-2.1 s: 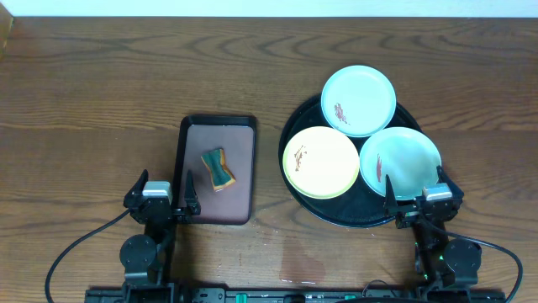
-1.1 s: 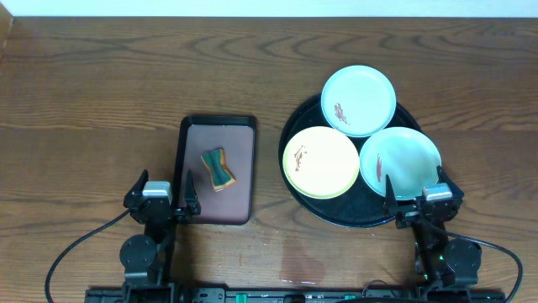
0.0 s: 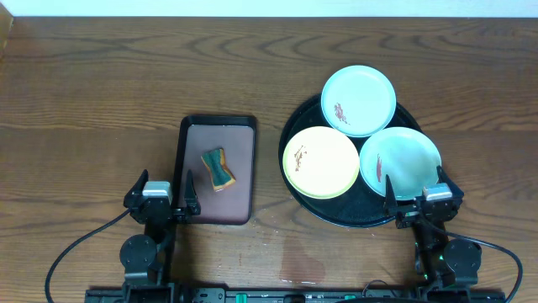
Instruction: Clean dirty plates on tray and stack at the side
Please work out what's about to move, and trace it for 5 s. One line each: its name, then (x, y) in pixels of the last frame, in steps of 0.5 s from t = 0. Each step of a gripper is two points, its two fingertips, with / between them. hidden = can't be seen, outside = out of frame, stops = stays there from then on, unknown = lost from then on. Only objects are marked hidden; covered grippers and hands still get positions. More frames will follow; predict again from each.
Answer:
robot's left gripper: (149, 172)/(190, 173) (180, 162)/(215, 180) (170, 152)/(209, 164) (208, 152)/(237, 149) (185, 154)/(225, 138) (200, 175)/(236, 161) (207, 181)/(244, 170) (206, 182)/(241, 171) (209, 187)/(243, 175) (215, 185)/(235, 177) (225, 182)/(227, 181)

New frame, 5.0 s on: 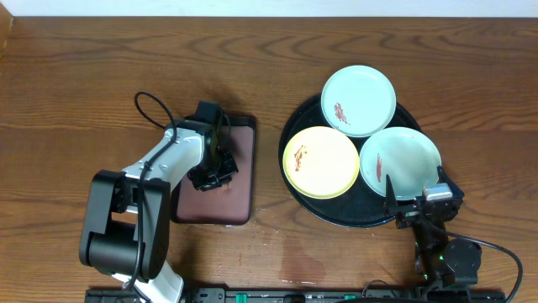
green and yellow sponge: (218, 169) (219, 168) (218, 167) (218, 167) (219, 166) (219, 165) (219, 164) (215, 157) (209, 146) (203, 135) (196, 127)
robot's left gripper: (225, 182)/(227, 181) (213, 172)/(243, 159) (206, 162)/(226, 155) (212, 160)/(219, 157) (213, 175)/(234, 167) (221, 168)/(223, 167) (205, 165)/(232, 155) (215, 162)/(220, 160) (206, 135)/(208, 134) (205, 140)/(206, 139) (200, 128)/(202, 128)

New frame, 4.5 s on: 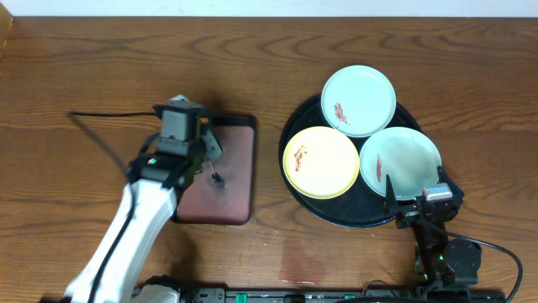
green and yellow sponge: (203, 135) (196, 127) (199, 128) (207, 125) (208, 126) (209, 129) (214, 134) (210, 133) (204, 117) (205, 129) (205, 128)
robot's left gripper: (205, 140)/(206, 139) (200, 128)/(202, 128) (199, 137)/(200, 136) (205, 115)/(207, 115) (220, 150)/(221, 150) (210, 122)/(213, 123) (213, 142)/(215, 143) (200, 120)/(202, 121) (214, 116)/(216, 116) (206, 127)/(208, 128) (203, 114)/(205, 114)

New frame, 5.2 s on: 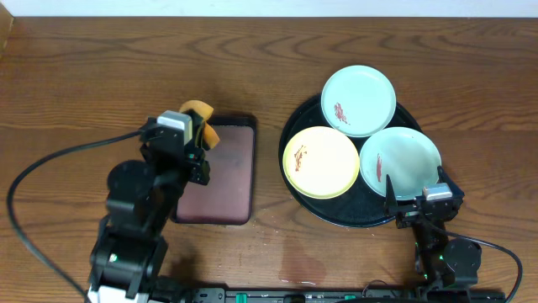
green and yellow sponge: (200, 124) (199, 133) (198, 143) (202, 159) (215, 164) (232, 140) (219, 132) (215, 136) (221, 131) (224, 123) (217, 125)
robot's left gripper: (200, 120)/(202, 121) (208, 149)/(210, 148) (195, 133)/(196, 132) (199, 158)/(199, 156) (211, 164)/(211, 163) (233, 137)/(232, 136) (216, 131)/(215, 129) (214, 138)/(214, 137) (216, 148)/(215, 146) (236, 115)/(237, 114) (223, 117)/(225, 117)

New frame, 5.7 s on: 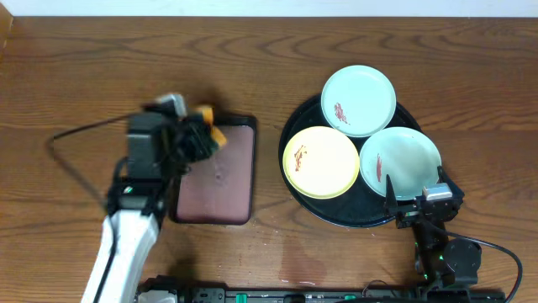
green and yellow sponge: (208, 127) (201, 119) (195, 115) (206, 144) (212, 156) (220, 156) (230, 138) (257, 120) (304, 154) (314, 160) (312, 161)
robot's left gripper: (208, 129)/(210, 128) (205, 149)/(206, 148) (198, 117)/(199, 116) (187, 107)/(188, 106) (206, 139)/(208, 139) (204, 117)/(206, 117) (225, 111)/(226, 111) (275, 113)/(276, 113) (316, 154)/(318, 154) (313, 156)/(314, 156) (311, 155)/(313, 155)
robot's right gripper: (388, 176)/(435, 168) (388, 176)/(435, 168) (388, 176)/(435, 168) (388, 176)/(435, 168) (388, 176)/(435, 168) (388, 176)/(435, 168) (388, 176)/(435, 168) (388, 176)/(435, 168) (388, 175)/(436, 168) (369, 193)/(416, 163) (383, 151)/(427, 129)

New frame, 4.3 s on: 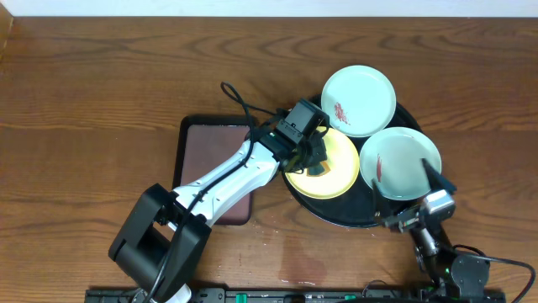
green and yellow sponge: (314, 160) (313, 161) (312, 161) (311, 161) (311, 161) (311, 161) (317, 162) (325, 164) (320, 162) (317, 152) (313, 141)
robot's left gripper: (315, 154)/(317, 154) (312, 156)/(314, 156) (311, 155)/(312, 155) (311, 155)/(312, 155) (311, 155)/(312, 155) (311, 155)/(312, 154) (313, 156)/(314, 155) (318, 163)/(320, 163) (324, 159)/(325, 159) (294, 150)/(296, 150) (304, 134)/(306, 134)
robot's right gripper: (372, 181)/(417, 161) (378, 178)/(425, 152) (367, 126)/(397, 105) (353, 136)/(364, 133) (351, 150)/(359, 147) (350, 151)/(355, 149) stops

